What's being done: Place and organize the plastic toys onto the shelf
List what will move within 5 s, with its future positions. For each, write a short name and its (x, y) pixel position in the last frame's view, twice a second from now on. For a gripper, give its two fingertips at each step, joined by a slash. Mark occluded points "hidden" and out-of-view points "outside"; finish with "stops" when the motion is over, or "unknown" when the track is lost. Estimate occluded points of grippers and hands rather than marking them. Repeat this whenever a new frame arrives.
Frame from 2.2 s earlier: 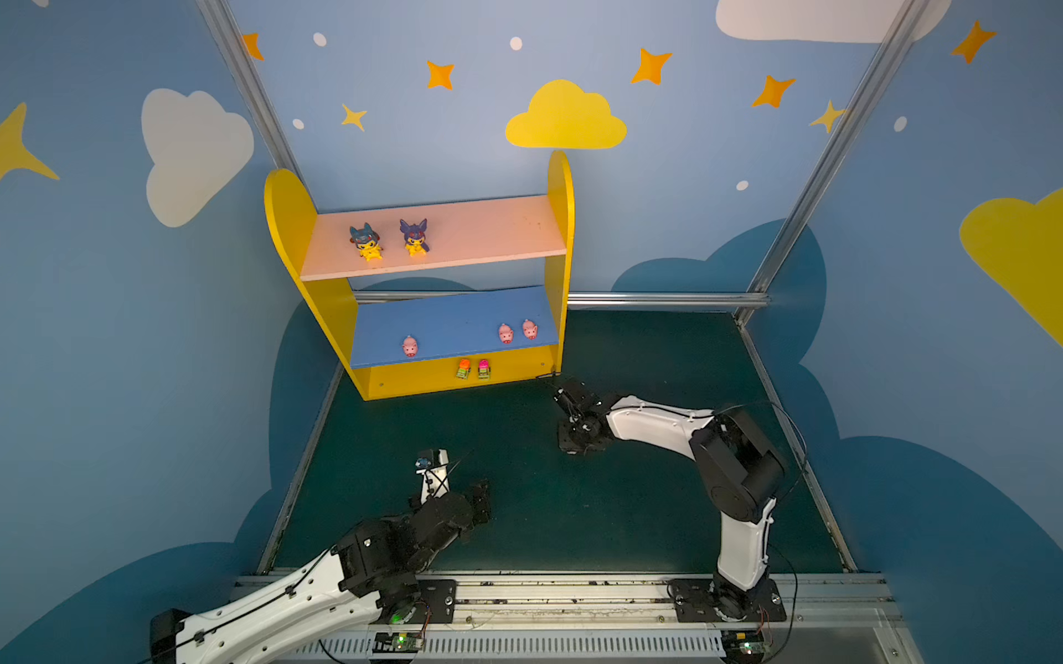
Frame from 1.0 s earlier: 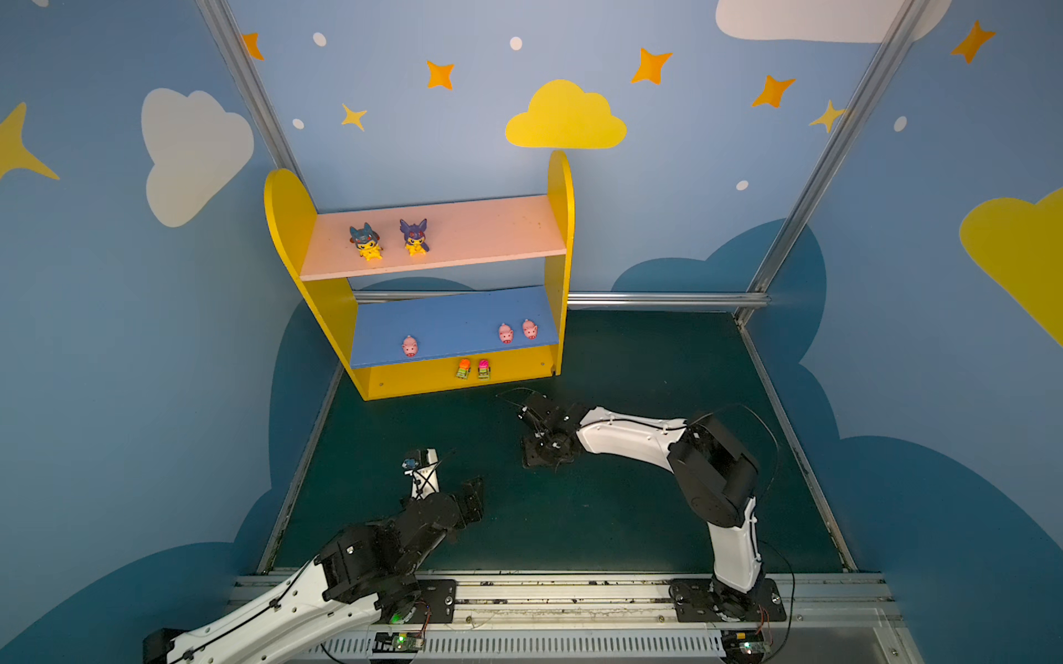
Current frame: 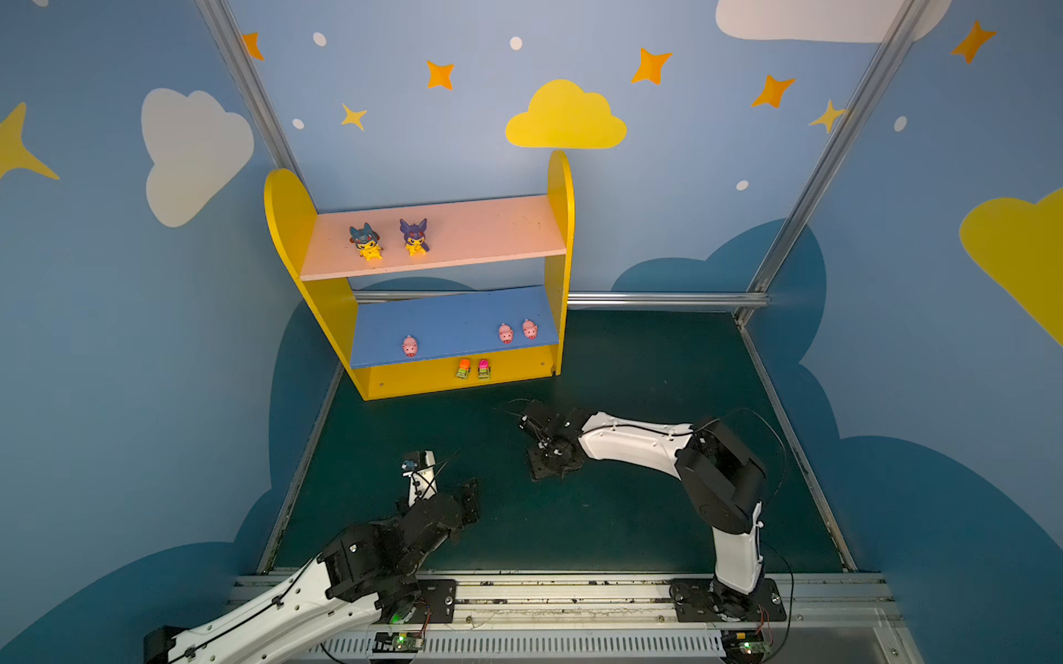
left gripper: (467, 483)/(478, 481) (473, 479)/(484, 478) (479, 475)/(491, 474) (485, 471)/(497, 470) (493, 469)/(505, 468) (502, 466)/(513, 466) (498, 463)/(510, 463) (488, 468)/(500, 467) (479, 470)/(491, 469) (470, 471)/(482, 471) (456, 460)/(469, 470)
right gripper: (533, 473)/(550, 478) (543, 464)/(560, 466) (552, 454)/(570, 454) (561, 445)/(580, 442) (565, 449)/(580, 443) (568, 453)/(580, 445) (568, 450)/(580, 443) (568, 450)/(580, 443) (556, 438)/(567, 431) (536, 417)/(547, 411) (507, 389)/(518, 380)

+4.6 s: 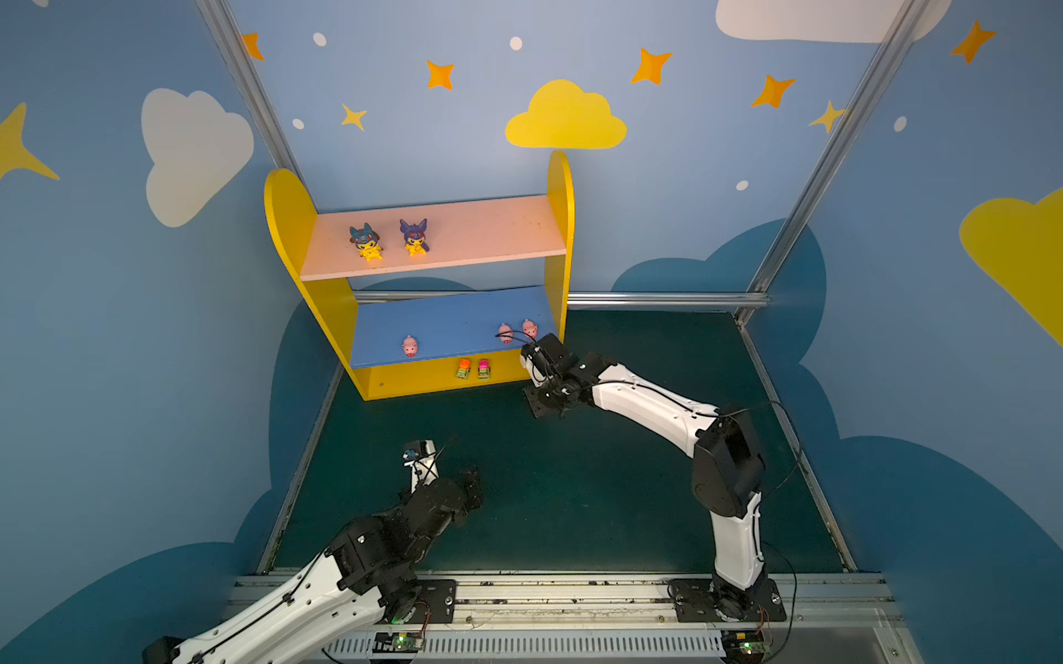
left gripper: (468, 471)/(480, 471) (453, 457)/(467, 469) (443, 448)/(458, 467) stops
right gripper: (531, 413)/(543, 407) (501, 383)/(512, 373) (482, 362)/(492, 350) (477, 354)/(487, 343) (473, 345)/(483, 335) (469, 341)/(479, 331) (468, 344)/(478, 334) (465, 346)/(476, 335) (461, 350)/(473, 338) (461, 360)/(473, 348) (473, 377)/(479, 362)

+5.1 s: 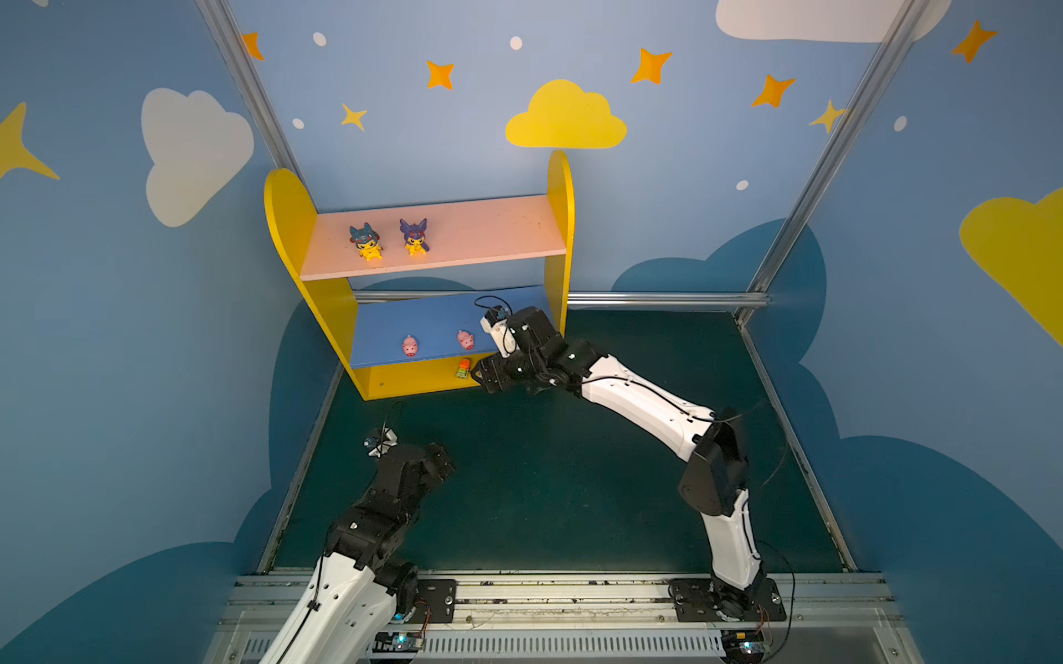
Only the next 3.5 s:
left gripper: (437, 445)/(450, 465) (432, 452)/(447, 474) (428, 442)/(444, 463) (420, 417)/(436, 438) (421, 403)/(438, 426) (427, 399)/(442, 422) stops
right gripper: (475, 380)/(480, 365) (577, 451)/(573, 432) (634, 471)/(632, 448) (658, 461)/(660, 436) (675, 446)/(680, 425) (674, 432)/(677, 411) stops

